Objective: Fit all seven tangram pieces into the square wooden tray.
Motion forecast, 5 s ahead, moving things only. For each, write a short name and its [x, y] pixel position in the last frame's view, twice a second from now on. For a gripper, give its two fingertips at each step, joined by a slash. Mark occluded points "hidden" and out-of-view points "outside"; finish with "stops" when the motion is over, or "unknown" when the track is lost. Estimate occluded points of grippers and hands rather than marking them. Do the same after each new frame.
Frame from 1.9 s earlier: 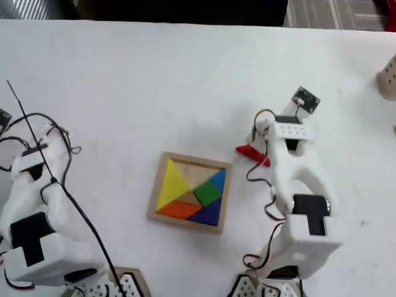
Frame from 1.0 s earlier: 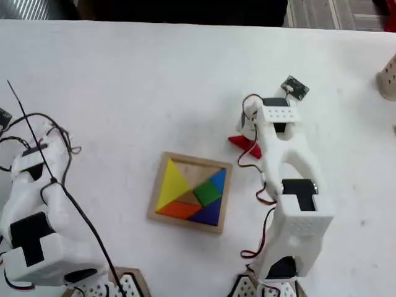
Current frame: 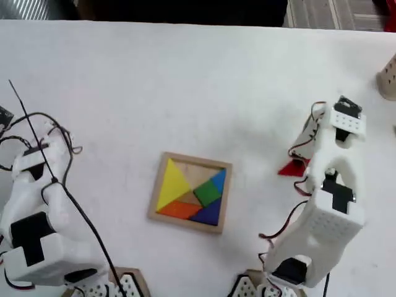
red triangle tangram piece: [296, 168] [301, 170] [299, 169] [297, 167] [296, 166] [296, 167] [297, 167] [298, 171] [277, 174] [226, 184] [191, 192]
left gripper: [65, 155]/[58, 155] [65, 155]/[58, 155] [66, 155]/[58, 155] [69, 154]/[61, 154] [72, 154]/[65, 154] [76, 154]/[68, 155] [79, 155]/[72, 156] [82, 155]/[75, 158] stops
right gripper: [296, 158]/[311, 164] [304, 161]/[321, 171] [298, 159]/[313, 169] [294, 158]/[306, 167] [293, 158]/[304, 166] [293, 160]/[303, 166] [294, 162]/[303, 166] [297, 165]/[304, 169] [273, 168]/[281, 171] [224, 184]/[231, 181] [189, 197]/[196, 190]

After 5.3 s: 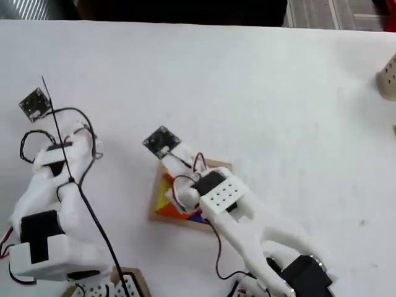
red triangle tangram piece: [189, 192] [193, 186] [194, 184] [196, 183] [196, 182] [202, 183] [211, 185] [215, 188] [212, 184] [209, 180] [208, 177]
left gripper: [84, 155]/[77, 158] [85, 155]/[78, 158] [103, 161]/[96, 163] [129, 170]/[121, 170] [169, 180]/[162, 179] [185, 179]/[178, 177] [199, 178]/[192, 177] [209, 174]/[200, 173] [216, 190]/[207, 186] [208, 194]/[200, 191] [192, 190]/[185, 187]
right gripper: [186, 198]/[194, 191] [190, 191]/[202, 181] [231, 190]/[249, 184] [266, 188]/[288, 187] [273, 182]/[294, 184] [276, 176]/[297, 179] [276, 174]/[297, 177] [275, 173]/[296, 176] stops

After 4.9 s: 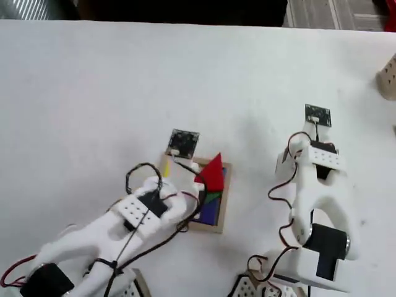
red triangle tangram piece: [209, 177] [207, 176] [207, 172] [207, 171] [205, 170] [203, 169] [201, 169] [201, 169] [201, 169] [197, 168] [194, 167]
left gripper: [194, 190]/[186, 187] [187, 188]/[180, 186] [186, 182]/[178, 181] [191, 176]/[183, 174] [210, 182]/[202, 180] [206, 183]/[199, 181] [205, 179]/[198, 177] [207, 171]/[199, 169] [209, 170]/[201, 168] [198, 170]/[190, 168] [192, 168]/[185, 166]

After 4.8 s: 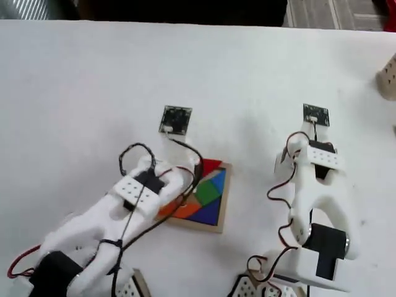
left gripper: [189, 171]/[182, 169] [194, 164]/[187, 162] [186, 163]/[179, 161] [178, 162]/[171, 161] [127, 167]/[119, 170] [110, 184]/[101, 186] [110, 189]/[101, 191] [112, 196]/[103, 196] [116, 201]/[107, 200] stops
right gripper: [277, 171]/[298, 174] [277, 171]/[298, 174] [277, 170]/[298, 174] [276, 170]/[297, 173] [264, 184]/[285, 184] [245, 200]/[262, 196] [242, 211]/[257, 205] [242, 213]/[258, 209] stops

